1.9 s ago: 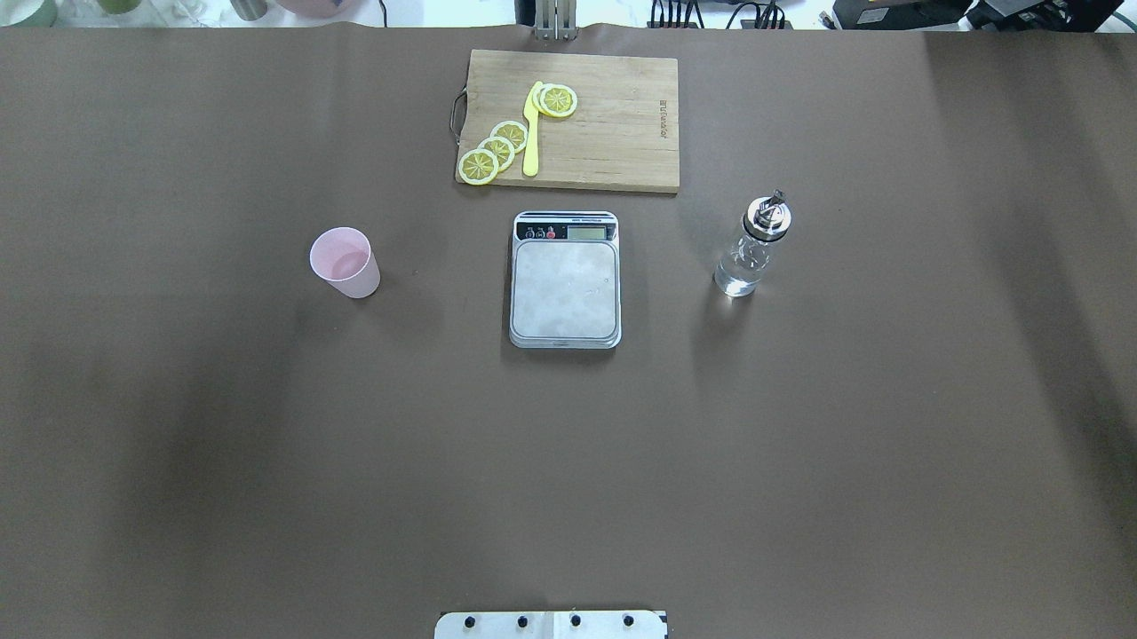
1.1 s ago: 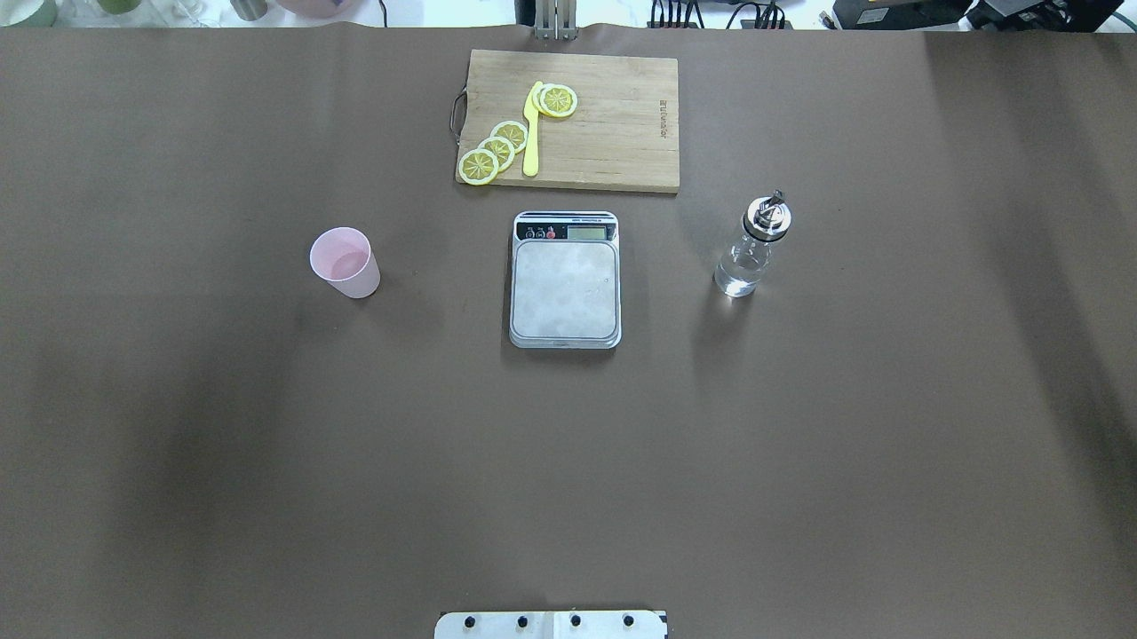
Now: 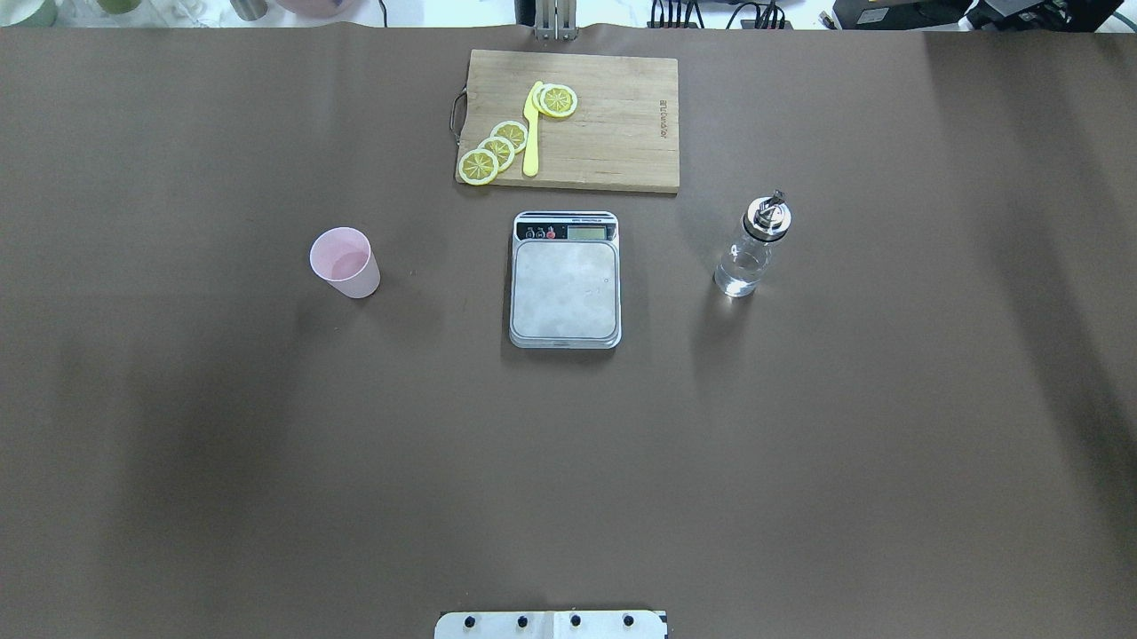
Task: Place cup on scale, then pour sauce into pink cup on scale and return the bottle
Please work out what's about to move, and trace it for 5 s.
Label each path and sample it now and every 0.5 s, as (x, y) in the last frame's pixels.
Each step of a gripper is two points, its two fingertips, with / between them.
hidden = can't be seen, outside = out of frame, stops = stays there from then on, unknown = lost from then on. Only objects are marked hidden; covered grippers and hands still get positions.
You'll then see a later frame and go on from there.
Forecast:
pink plastic cup: (346, 263) (346, 263) (346, 263) (346, 263) (346, 254) (348, 241) (438, 226) (524, 213) (545, 238) (558, 252) (558, 251)
robot's left gripper: outside outside (167, 194)/(239, 186) (262, 235)/(329, 226) (290, 260)/(350, 254) (318, 244)/(323, 243) (359, 211)/(361, 210) (501, 228)/(503, 227) (527, 260)/(534, 256) (460, 249)/(523, 225) (271, 210)/(348, 194)
robot's right gripper: outside outside outside outside outside outside outside outside outside outside (1041, 81)/(1121, 80)

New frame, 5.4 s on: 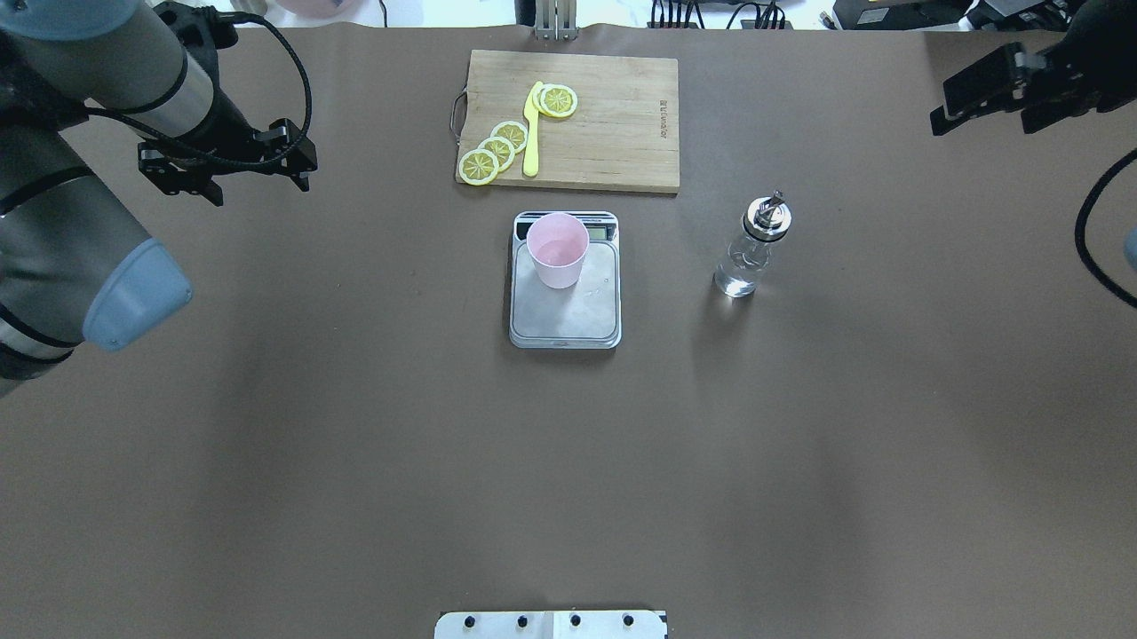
clear glass bottle with metal spout: (751, 249) (751, 249) (751, 249) (751, 249) (751, 249) (751, 249) (751, 249) (743, 231) (736, 198) (731, 185) (711, 211)
robot's left gripper: (221, 195)/(299, 184) (192, 198)/(271, 190) (189, 200)/(268, 193) (190, 201)/(268, 193) (189, 202)/(267, 194) (189, 203)/(267, 195) (190, 204)/(268, 197) (190, 204)/(268, 197) (189, 203)/(267, 195) (175, 192)/(254, 185) (149, 182)/(229, 177)
robot's right gripper: (922, 139)/(1006, 137) (806, 268)/(887, 257) (773, 298)/(845, 284) (756, 291)/(821, 278) (728, 279)/(791, 262) (719, 265)/(781, 247) (717, 252)/(778, 235) (709, 234)/(752, 223) (705, 198)/(749, 181) (710, 193)/(751, 161) (688, 215)/(715, 179)

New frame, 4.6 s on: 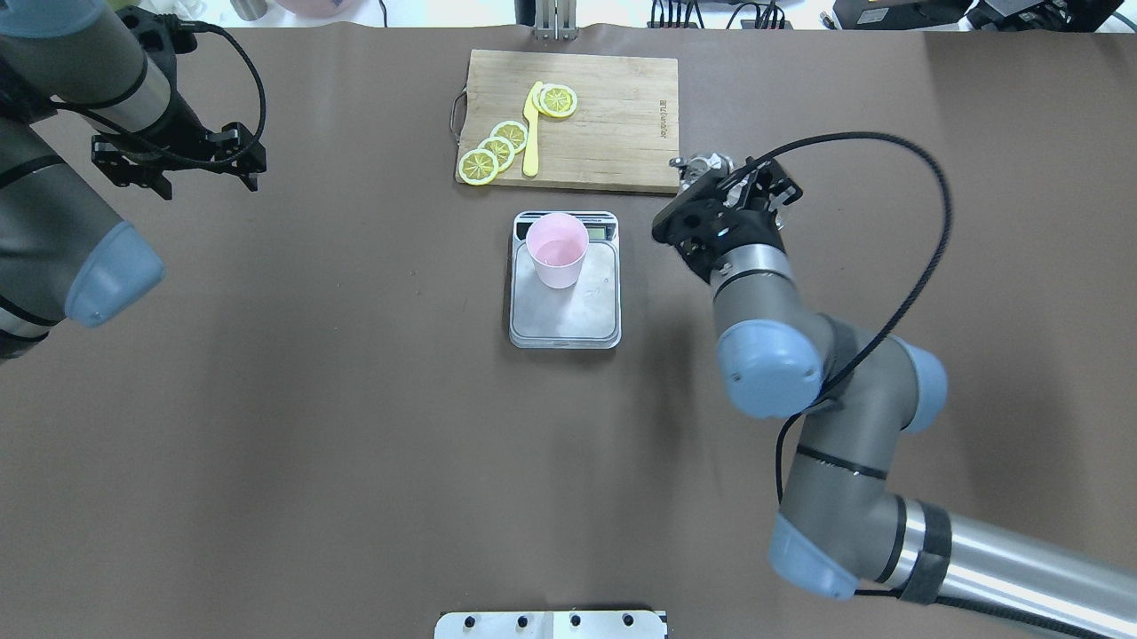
clear glass bottle with metal spout: (730, 188) (711, 210) (710, 205) (700, 186) (701, 171) (702, 160) (690, 164) (682, 177) (734, 159) (820, 186) (831, 213)
robot's left gripper: (171, 190)/(250, 183) (145, 182)/(225, 178) (133, 184)/(213, 180) (128, 188)/(207, 185) (126, 186)/(204, 183) (125, 185)/(203, 182) (120, 181)/(198, 178) (120, 179)/(198, 176) (123, 173)/(202, 170) stops
robot's right gripper: (705, 198)/(744, 166) (688, 216)/(714, 180) (689, 209)/(703, 176) (680, 191)/(685, 160) (689, 172)/(690, 141) (690, 165)/(690, 135) (674, 167)/(681, 136) (659, 182)/(685, 152) (710, 160)/(754, 130) (792, 186)/(844, 169) (793, 212)/(841, 202)

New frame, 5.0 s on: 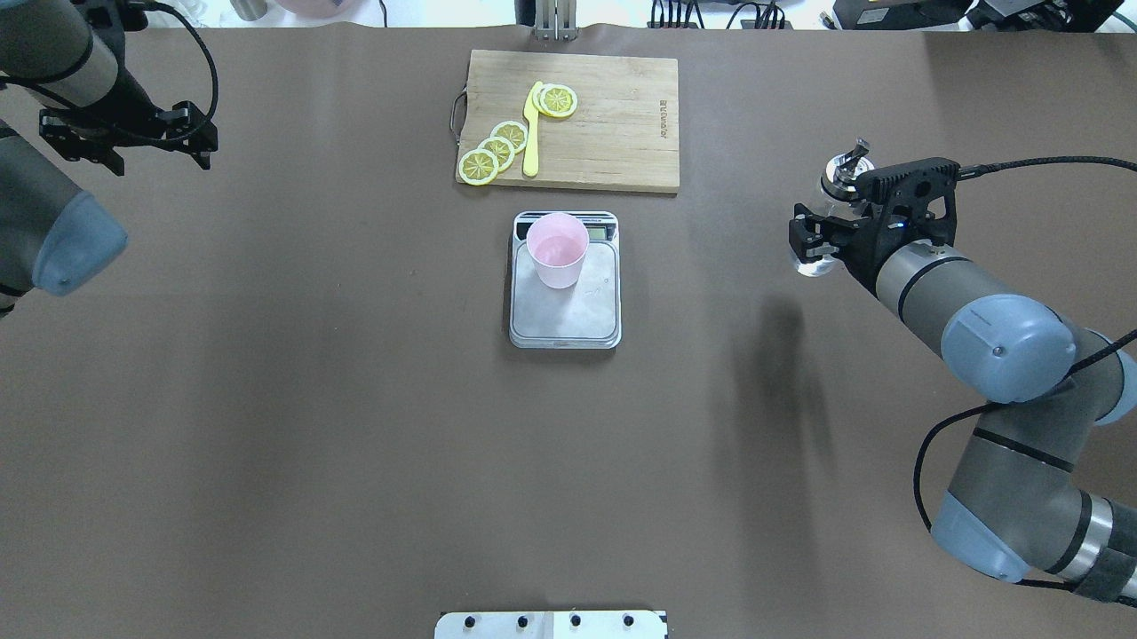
clear glass bottle with metal spout: (831, 213) (819, 234) (820, 242) (821, 247) (821, 252) (820, 256) stops
robot's right gripper: (793, 211)/(842, 202) (782, 234)/(828, 225) (780, 240)/(824, 230) (790, 241)/(834, 231) (788, 248)/(832, 237) (787, 251)/(830, 240) (778, 254)/(837, 239) (795, 279)/(857, 262) (845, 333)/(907, 311) (959, 307)/(1021, 283) (1117, 213)/outside

